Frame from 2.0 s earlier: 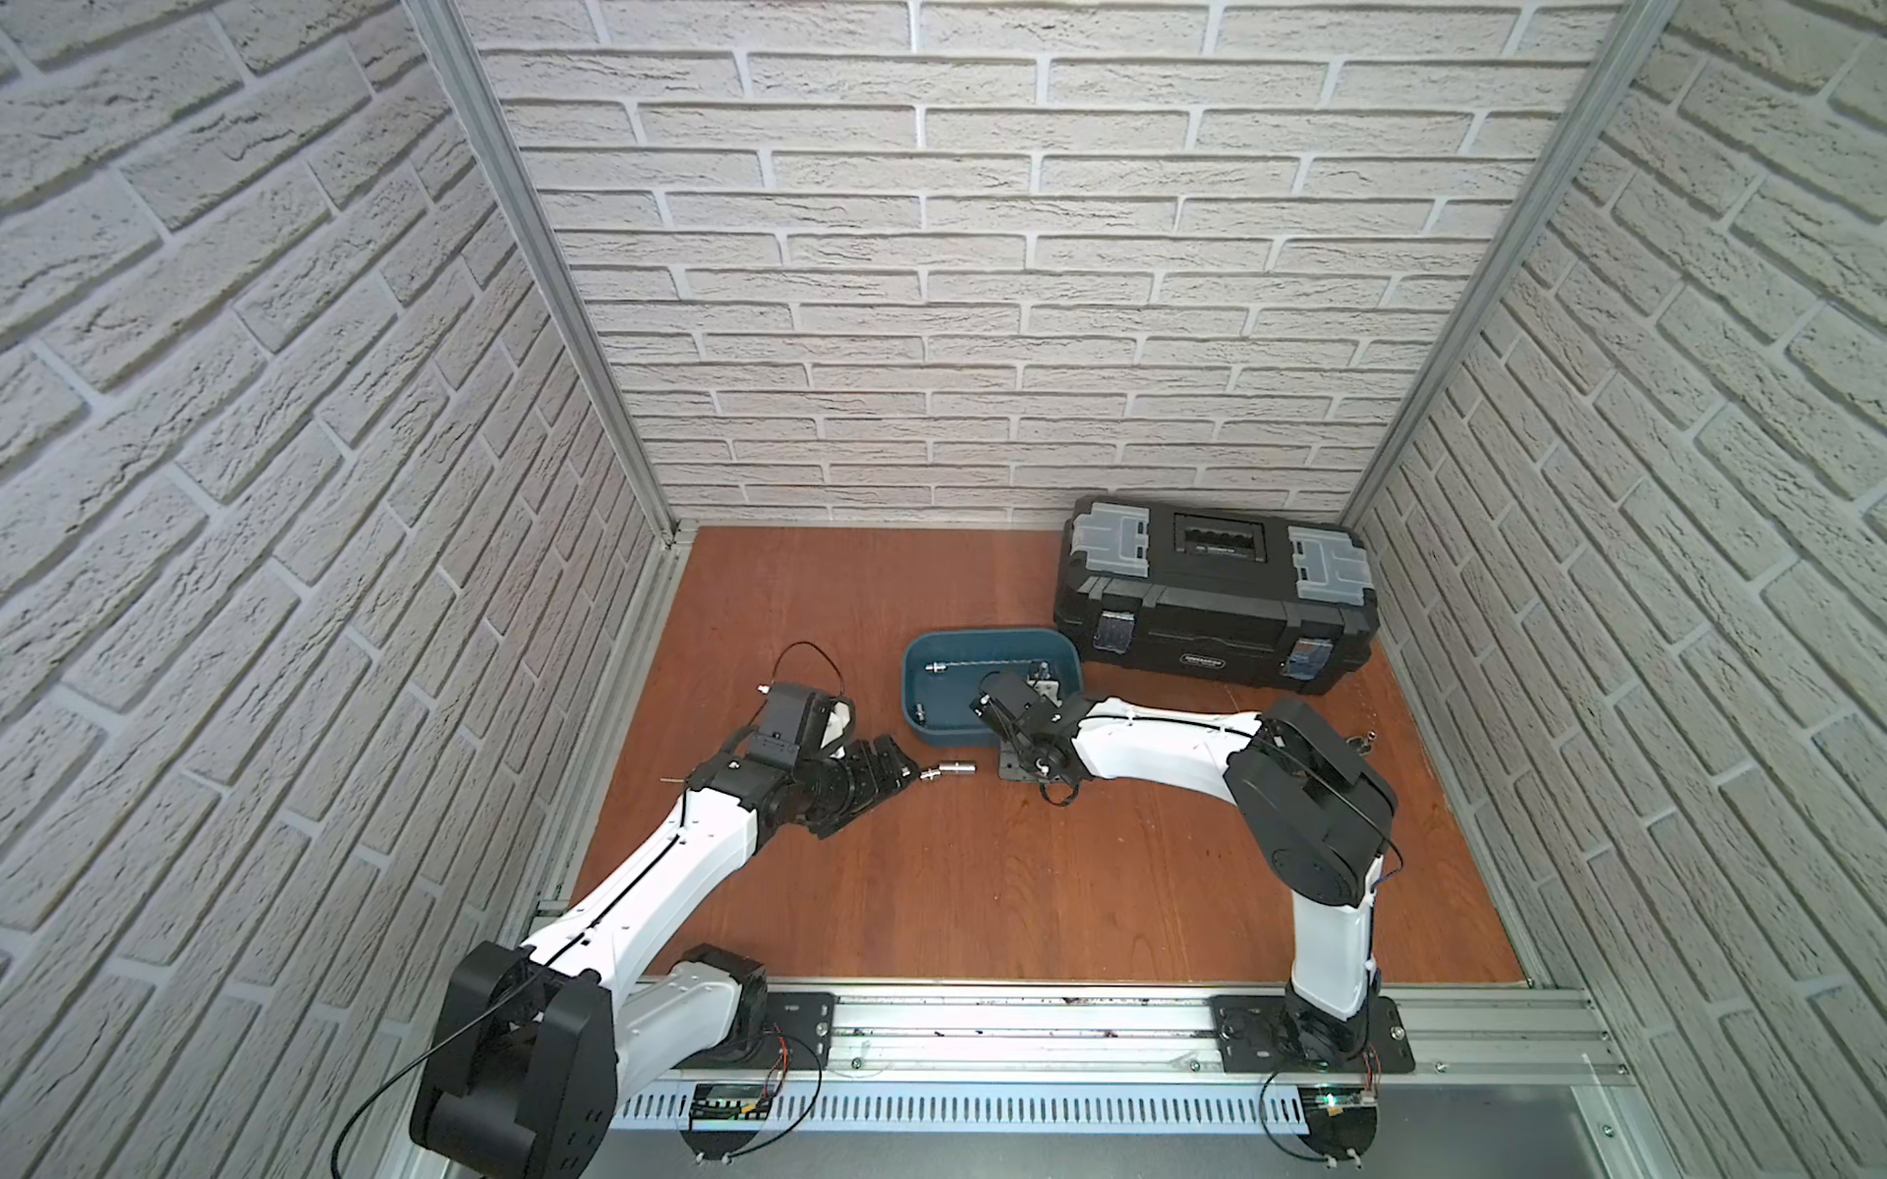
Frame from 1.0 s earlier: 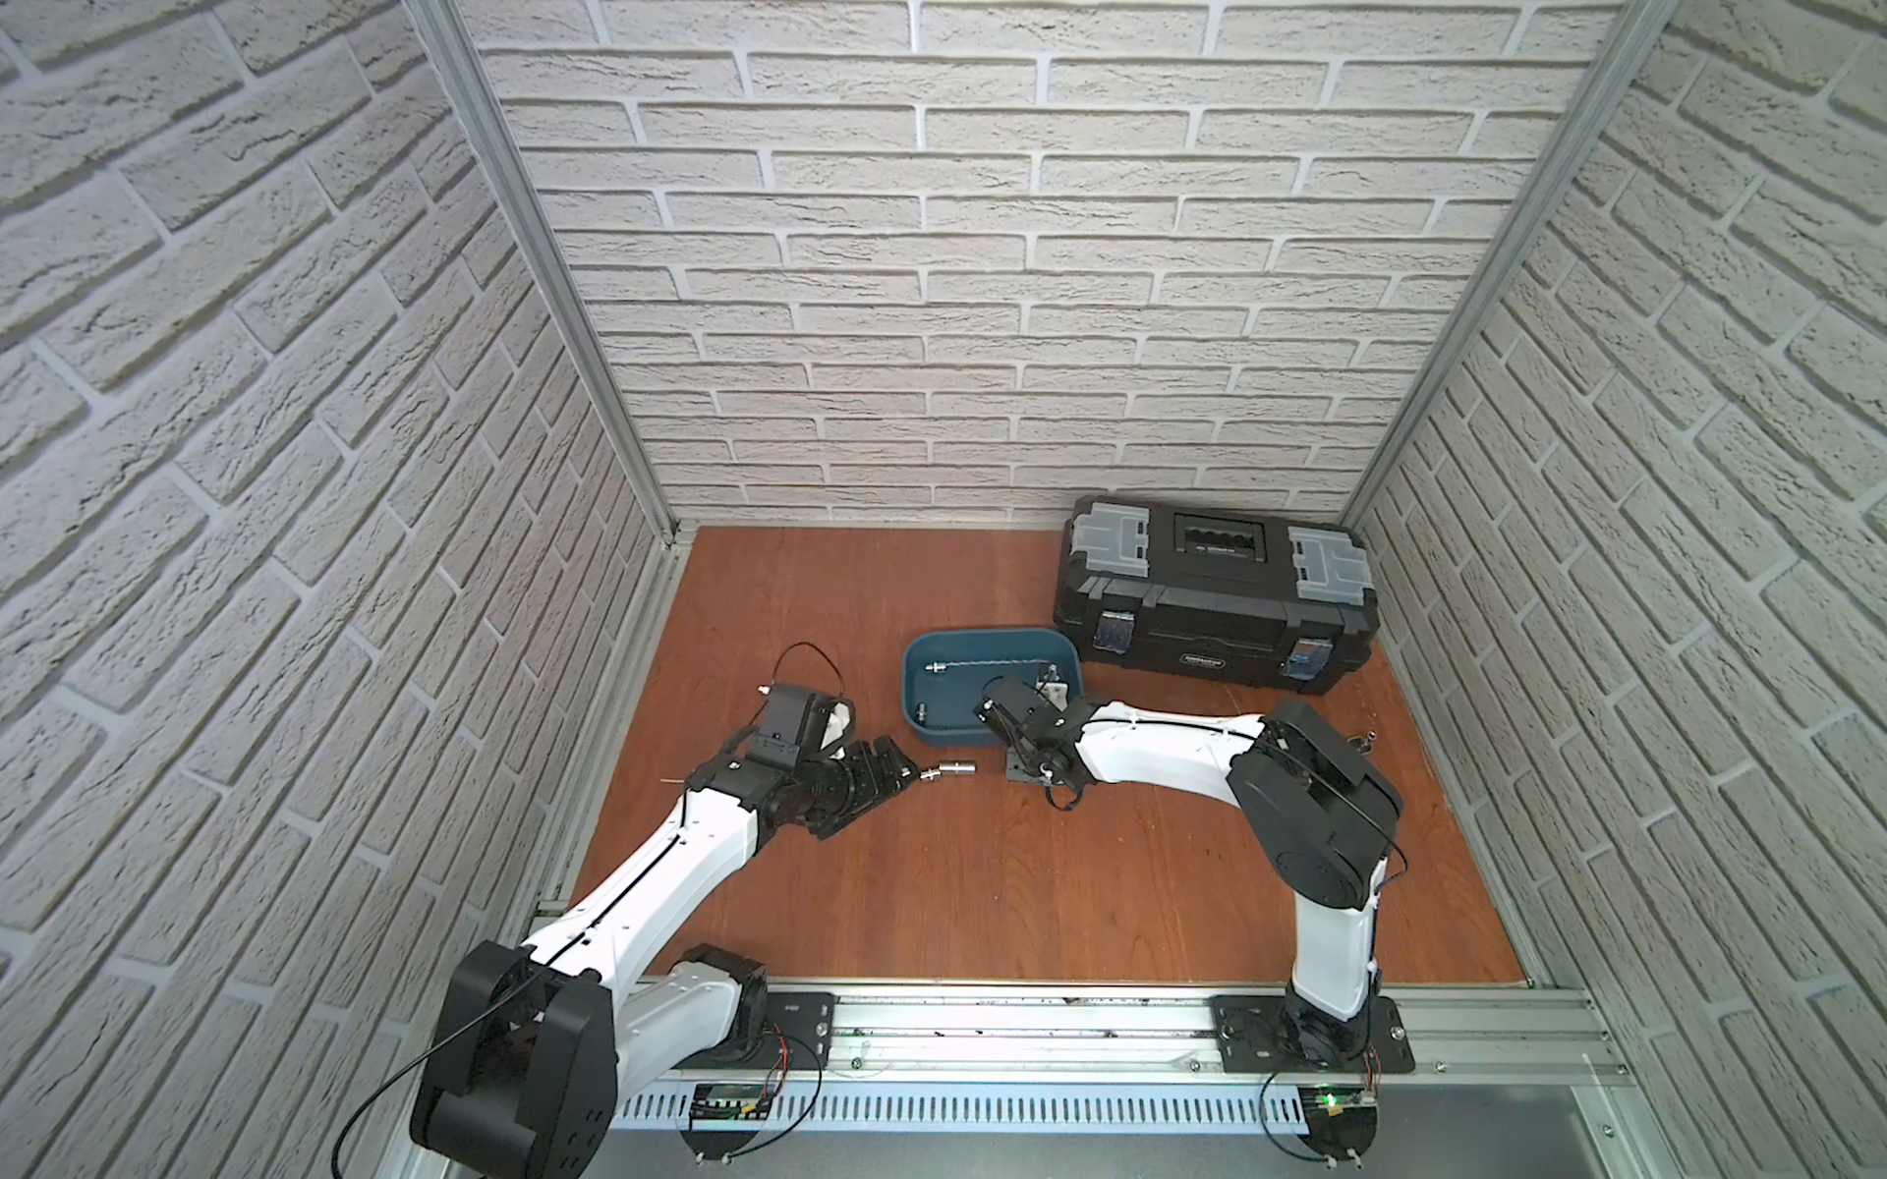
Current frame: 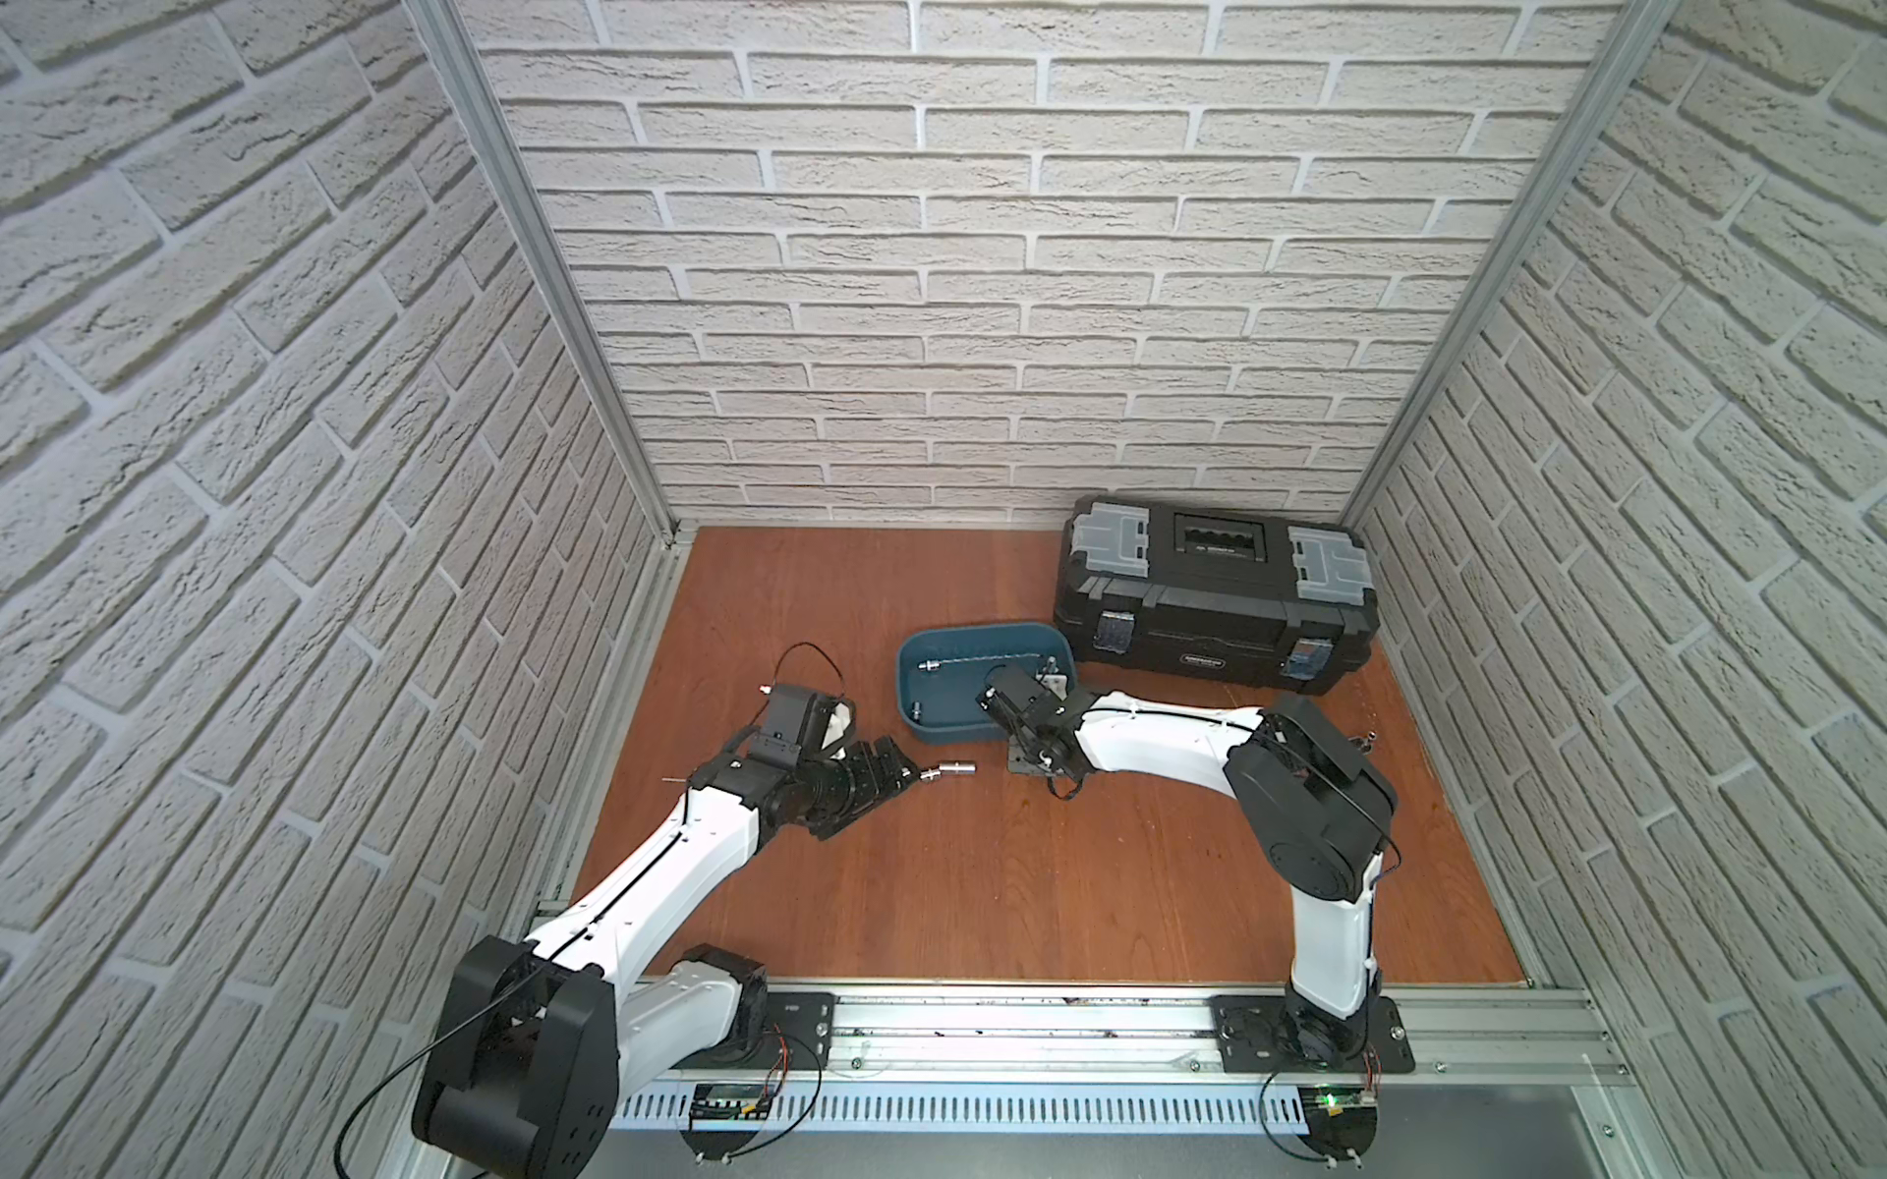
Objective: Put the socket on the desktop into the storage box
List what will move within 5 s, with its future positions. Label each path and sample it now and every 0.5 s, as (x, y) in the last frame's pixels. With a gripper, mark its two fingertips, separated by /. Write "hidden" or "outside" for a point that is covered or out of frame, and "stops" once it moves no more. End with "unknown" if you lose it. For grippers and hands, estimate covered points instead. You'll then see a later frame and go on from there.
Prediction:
robot's left gripper: (867, 806)/(918, 774) (868, 808)/(918, 776) (870, 810)/(921, 778) (876, 809)/(928, 778) (880, 802)/(932, 772) (883, 772)/(935, 743) (871, 757)/(923, 726) (866, 766)/(918, 735) (863, 778)/(914, 748) (855, 791)/(904, 763) (863, 790)/(910, 768)
robot's right gripper: (1033, 748)/(1057, 749) (1032, 745)/(1057, 746) (1034, 741)/(1057, 741) (1047, 753)/(1062, 753) (1054, 756)/(1070, 755) (1013, 696)/(1029, 695) (987, 687)/(1002, 687) (994, 697)/(1009, 697) (996, 695)/(1015, 696) (1001, 693)/(1026, 694) (1021, 708)/(1047, 707)

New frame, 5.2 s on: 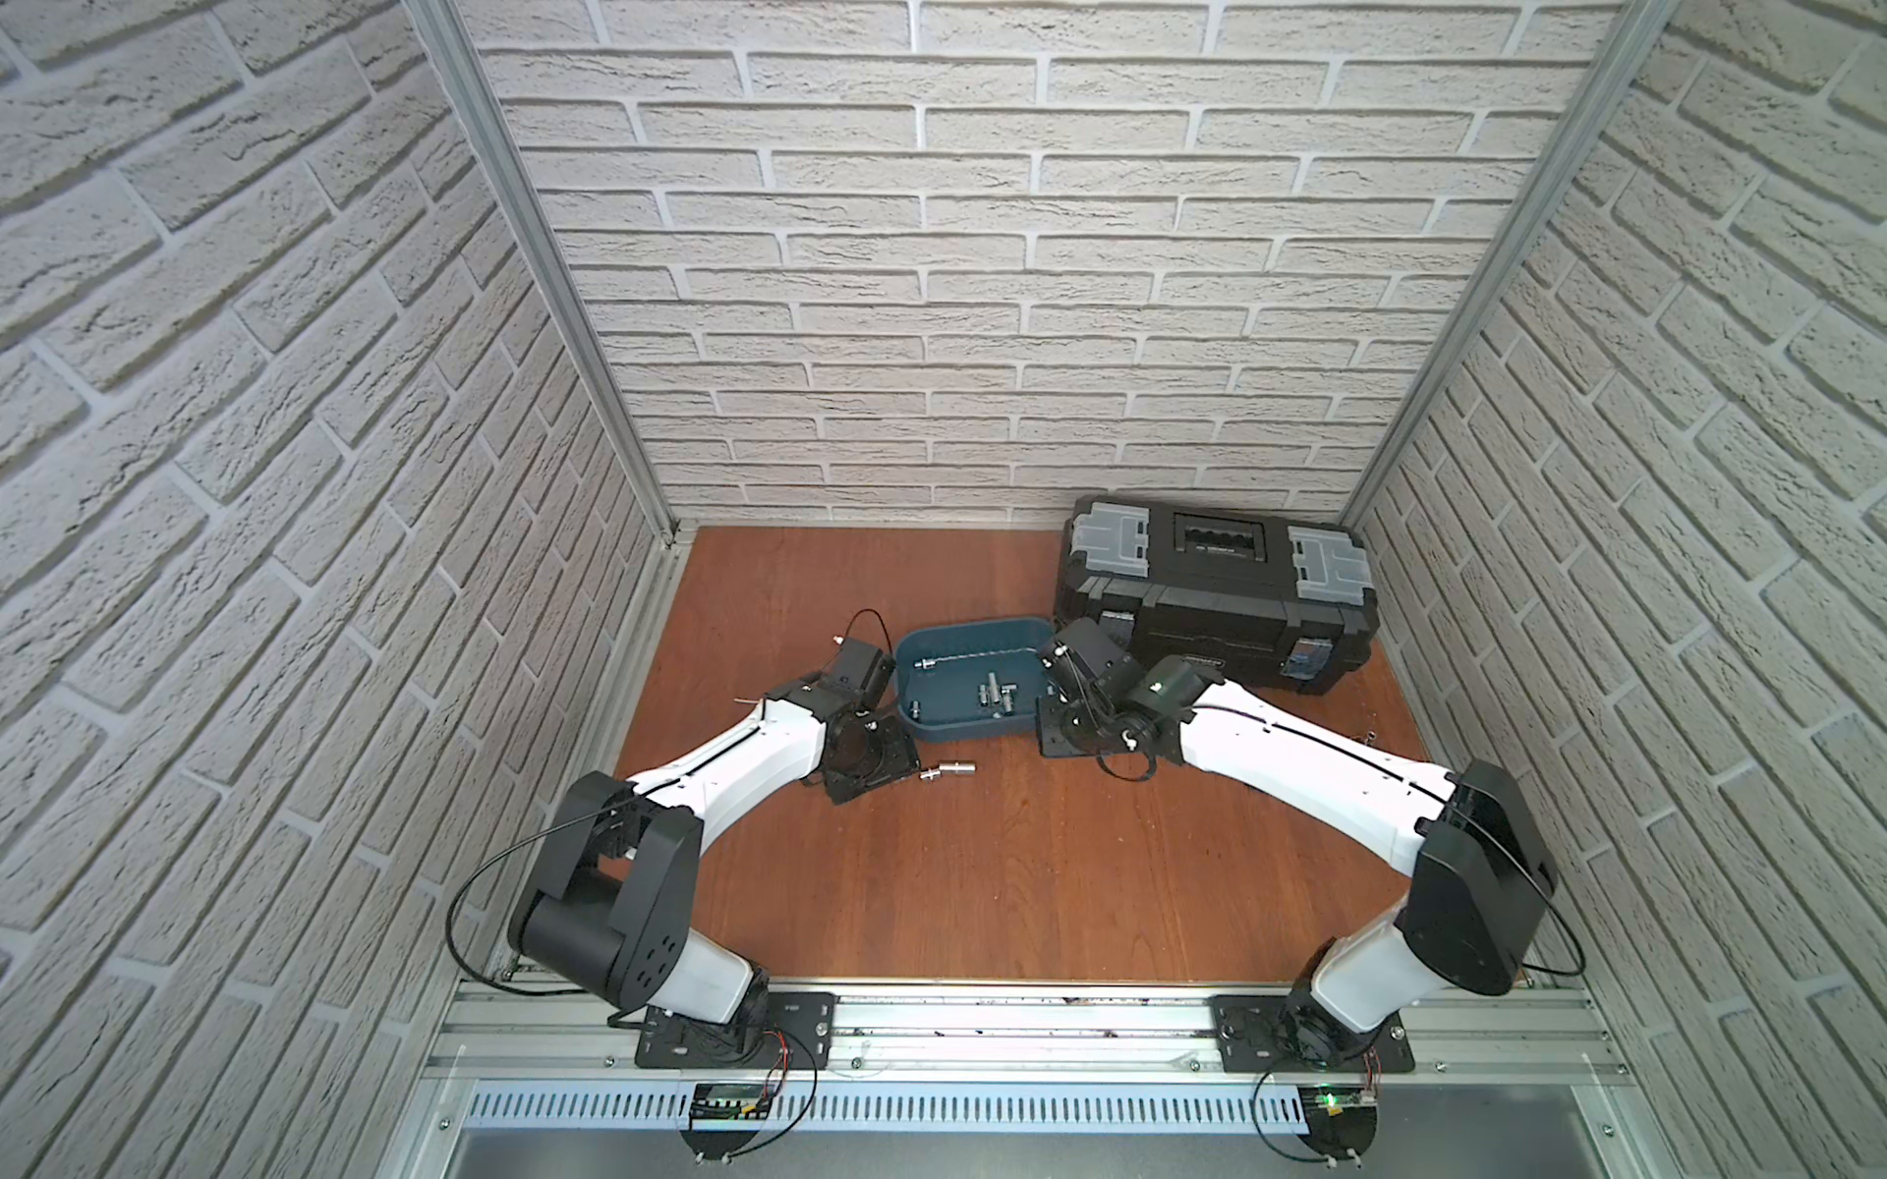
robot's left gripper: (869, 787)/(915, 767) (877, 782)/(918, 768) (880, 784)/(915, 773) (880, 787)/(914, 777) (880, 782)/(915, 772) (887, 780)/(908, 774) (887, 774)/(906, 768) (893, 747)/(913, 741) (913, 700)/(933, 694) (927, 674)/(946, 669) (935, 679)/(953, 674)
robot's right gripper: (1037, 733)/(1063, 732) (1071, 780)/(1097, 779) (1077, 786)/(1103, 787) (1077, 791)/(1102, 792) (1077, 791)/(1102, 792) (1075, 792)/(1101, 793) (1071, 794)/(1097, 795) (1039, 784)/(1064, 783) (1023, 775)/(1048, 773) stops

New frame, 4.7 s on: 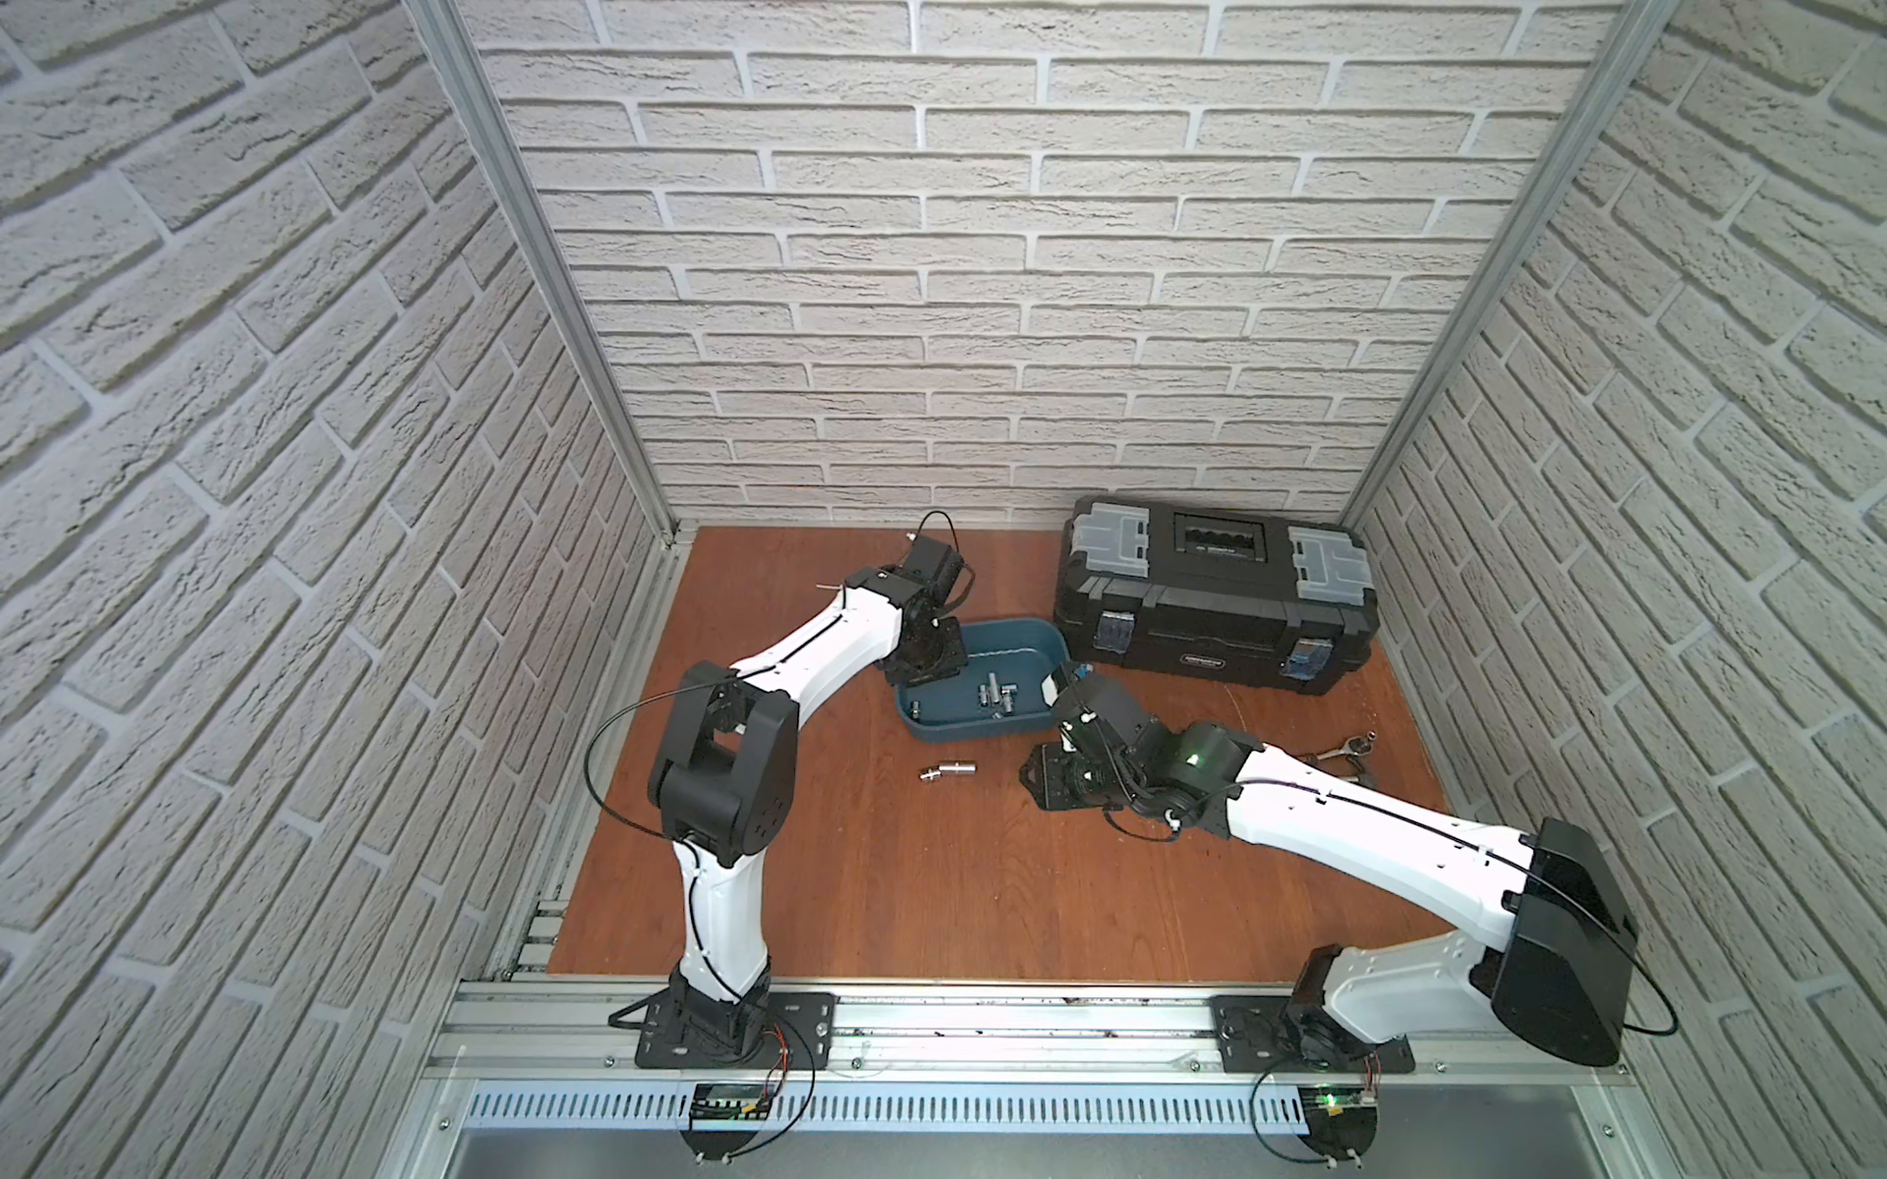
robot's left gripper: (931, 675)/(949, 670) (933, 686)/(951, 681) (923, 690)/(952, 684) (920, 675)/(956, 668) (914, 698)/(955, 692) (896, 745)/(941, 738) (899, 769)/(944, 763) (896, 783)/(938, 778) (901, 780)/(942, 775) stops

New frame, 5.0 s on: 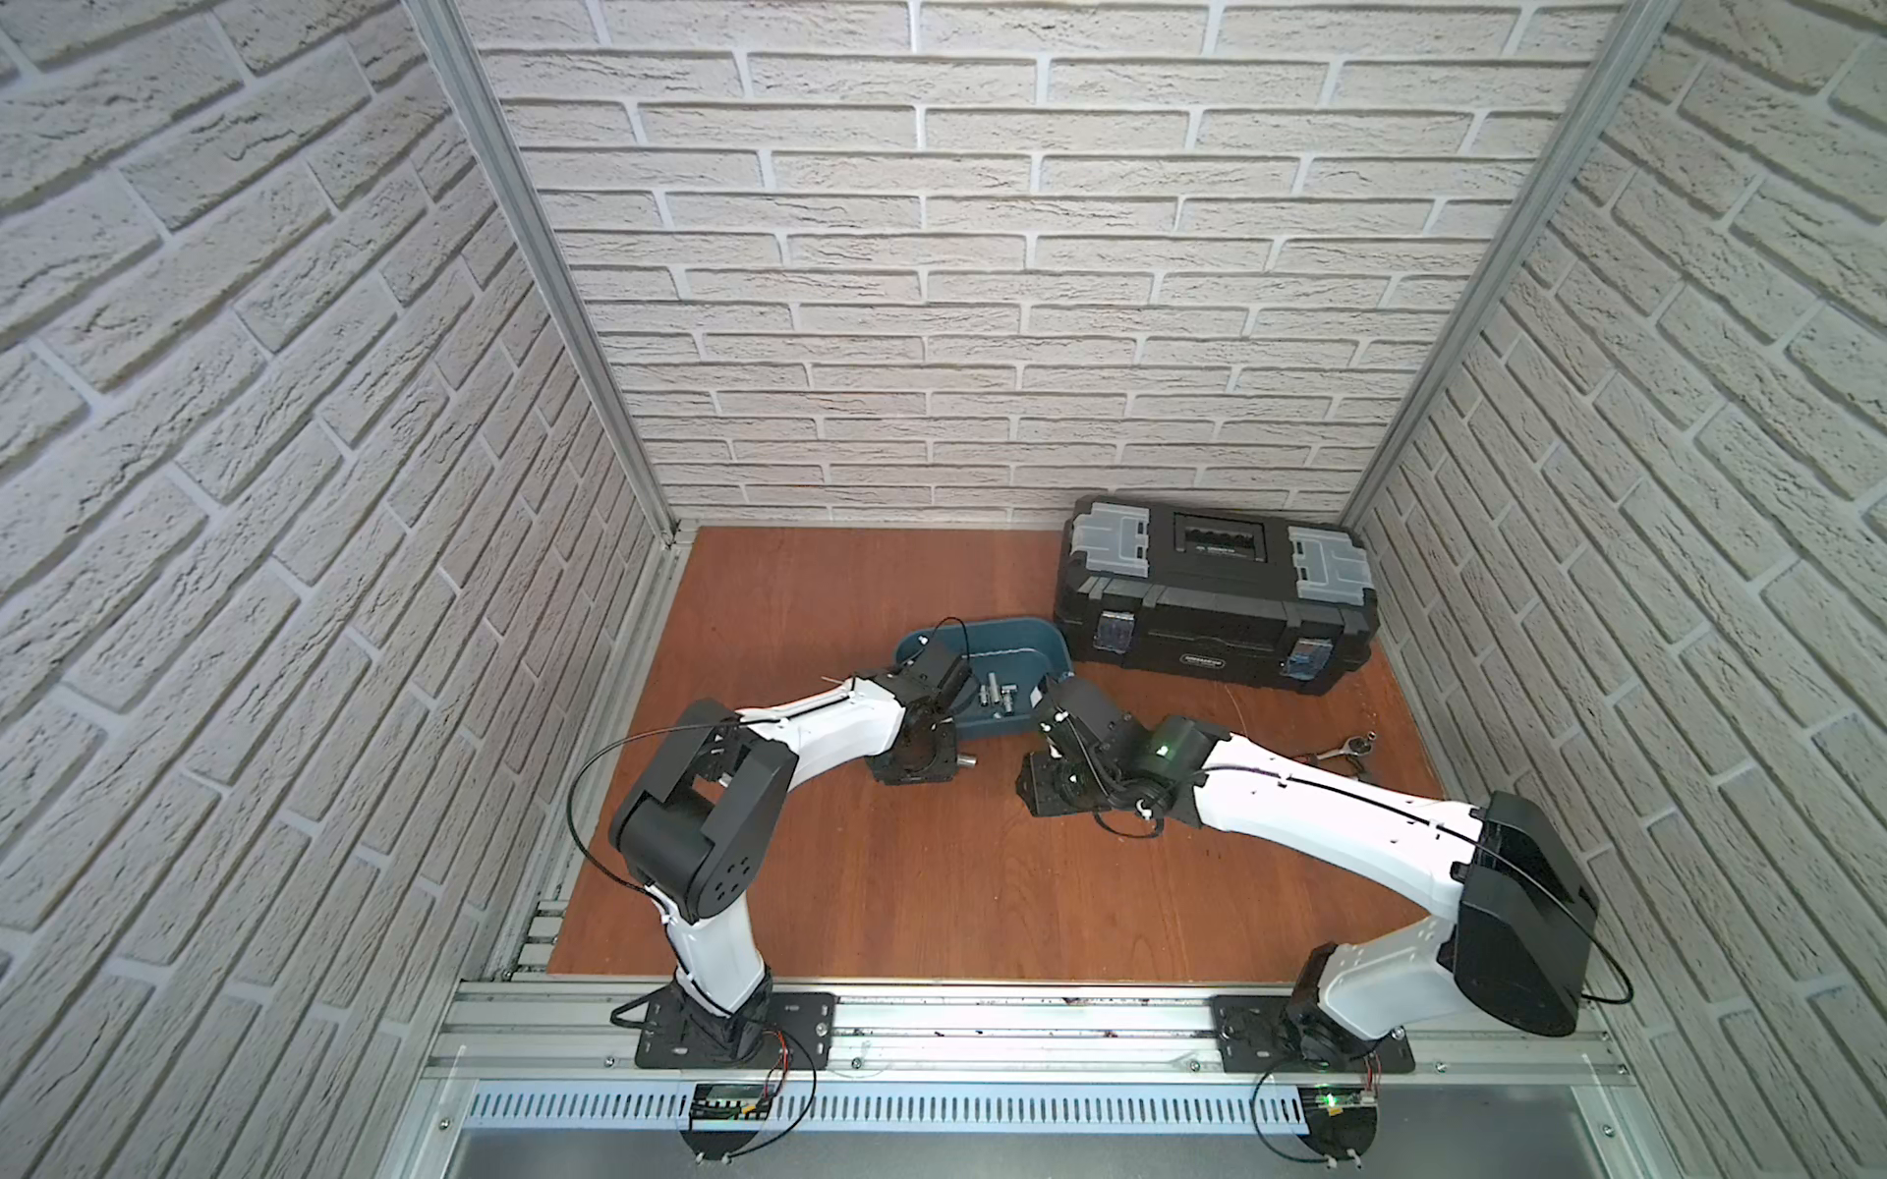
robot's left gripper: (913, 774)/(941, 771) (918, 776)/(940, 775) (914, 765)/(937, 764) (926, 724)/(949, 723) (934, 690)/(956, 687) (939, 670)/(959, 667) (937, 676)/(958, 673) (931, 675)/(965, 671) (917, 672)/(961, 666) (865, 744)/(917, 732) (841, 791)/(897, 772)
robot's right gripper: (1017, 789)/(1045, 786) (1021, 792)/(1048, 789) (1024, 792)/(1052, 790) (1020, 787)/(1048, 783) (1011, 762)/(1040, 759) (1010, 755)/(1038, 753) (1011, 755)/(1039, 753) (1015, 763)/(1044, 761) (1009, 764)/(1039, 759) (976, 767)/(1009, 759) (958, 778)/(989, 766)

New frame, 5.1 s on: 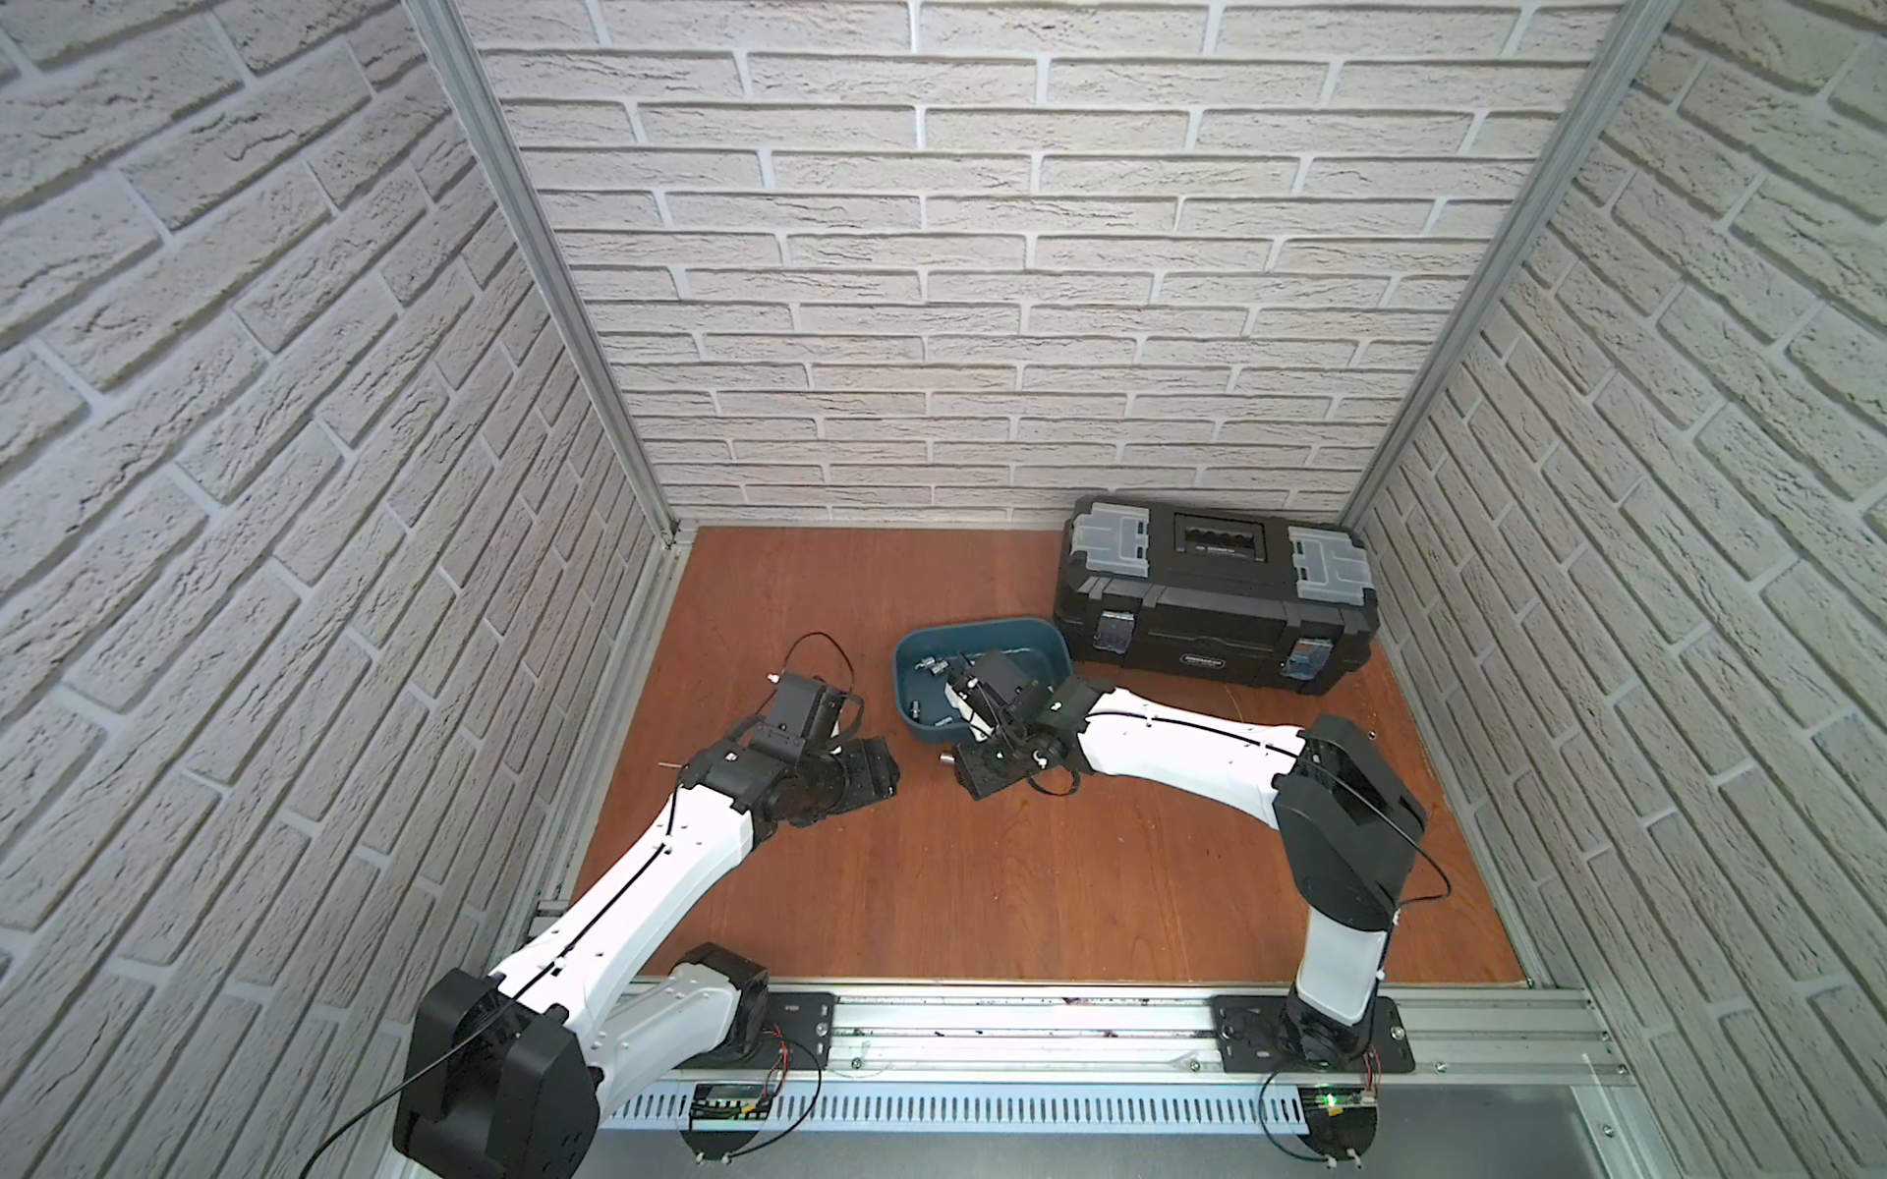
robot's left gripper: (841, 793)/(897, 773) (841, 796)/(896, 774) (841, 797)/(896, 774) (841, 797)/(896, 774) (841, 799)/(896, 775) (841, 799)/(896, 775) (841, 799)/(896, 775) (841, 797)/(896, 773) (861, 789)/(916, 768) (881, 748)/(935, 728) (885, 733)/(937, 713)
robot's right gripper: (958, 778)/(987, 764) (960, 775)/(986, 755) (954, 780)/(976, 760) (947, 774)/(964, 758) (943, 785)/(956, 772) (944, 787)/(956, 774) (944, 786)/(953, 777) (955, 802)/(965, 793) (972, 781)/(983, 772) (994, 730)/(1005, 724) (1007, 697)/(1020, 693)

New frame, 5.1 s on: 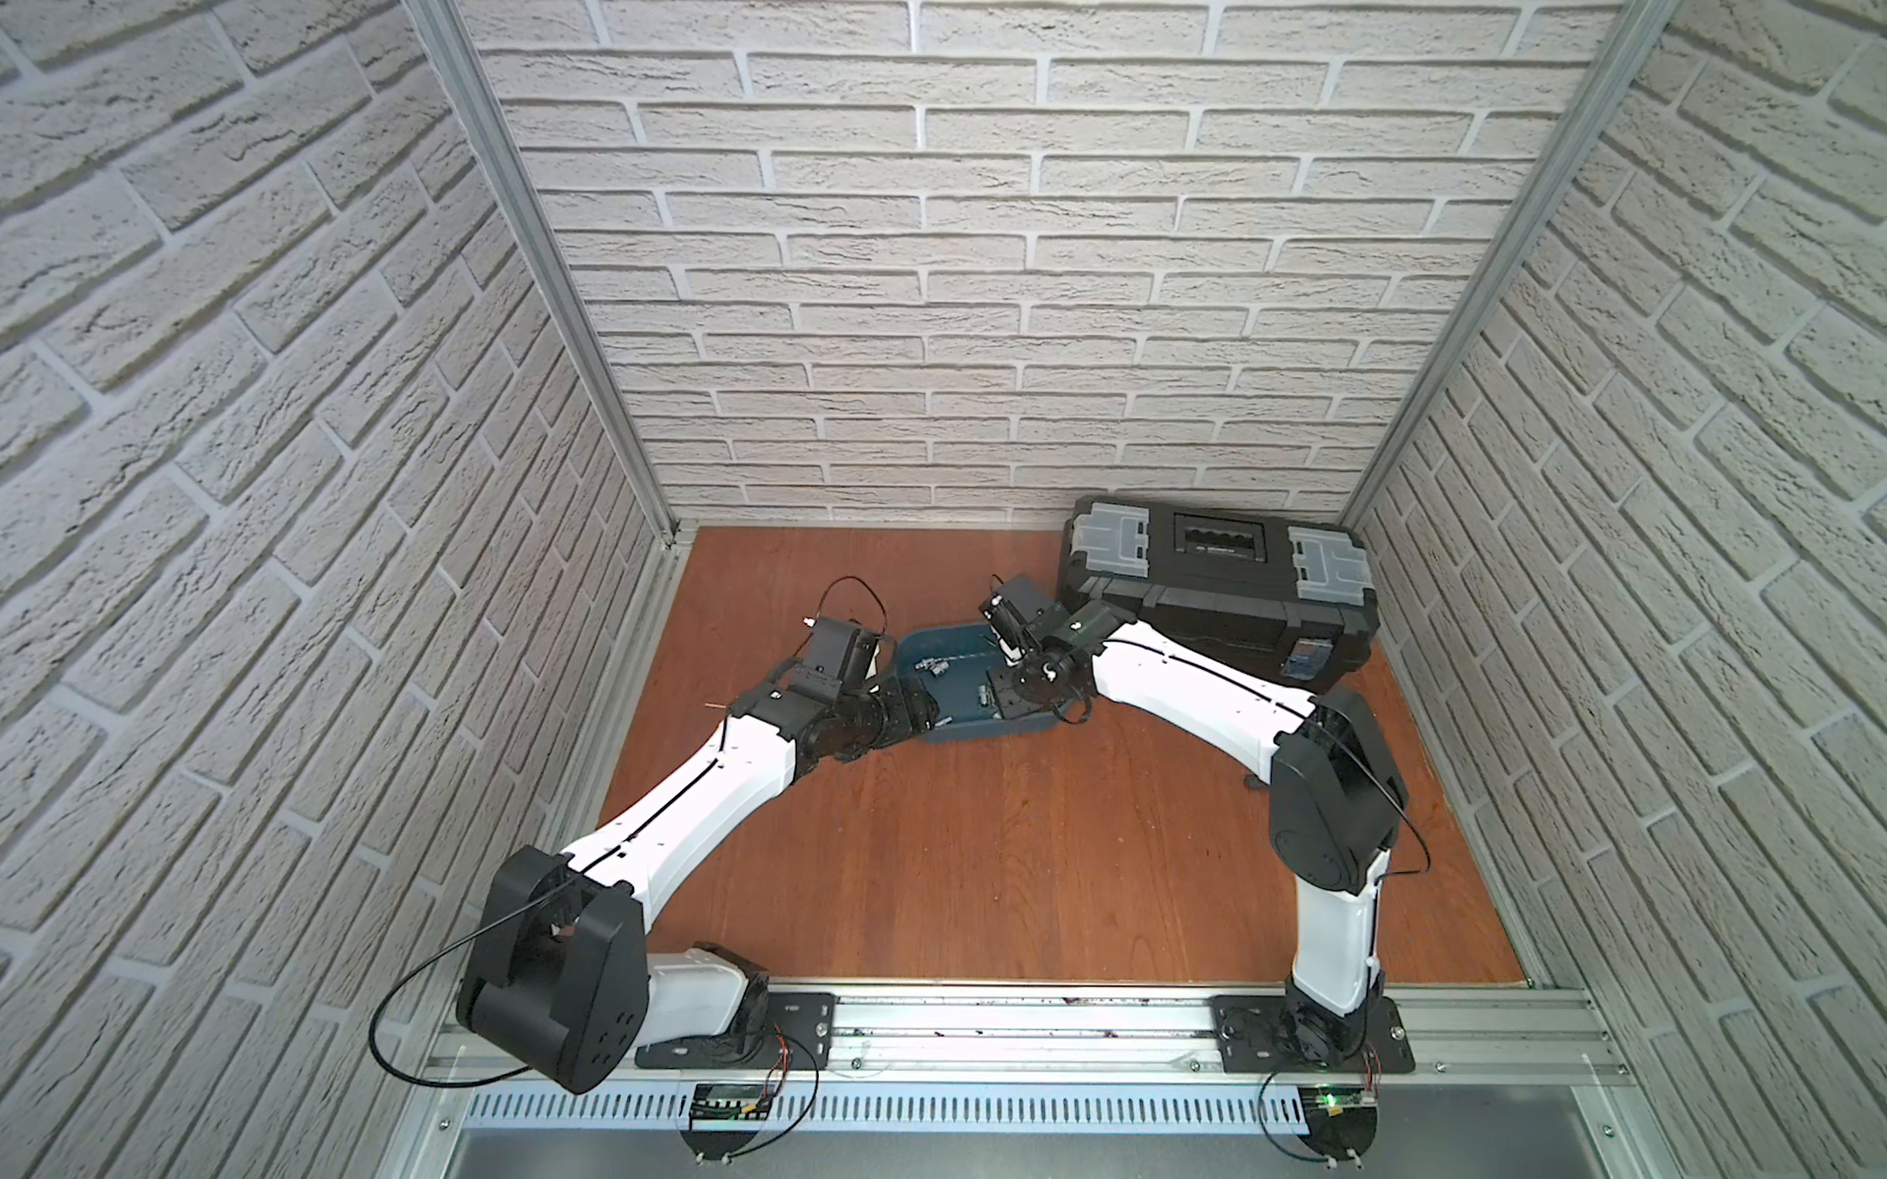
robot's left gripper: (885, 729)/(937, 709) (890, 718)/(941, 697) (883, 733)/(933, 711) (875, 745)/(925, 722) (872, 748)/(922, 726) (870, 748)/(921, 725) (848, 711)/(914, 688) (774, 677)/(851, 668) (672, 717)/(752, 700) (673, 720)/(748, 706) (694, 695)/(766, 687)
robot's right gripper: (1011, 696)/(1023, 692) (1015, 685)/(1028, 682) (1014, 676)/(1025, 674) (1009, 672)/(1020, 670) (1006, 670)/(1023, 668) (1011, 676)/(1030, 673) (1018, 672)/(1088, 663) (1137, 668)/(1217, 668) (1208, 680)/(1293, 685) (1228, 691)/(1310, 700) (1215, 692)/(1294, 696)

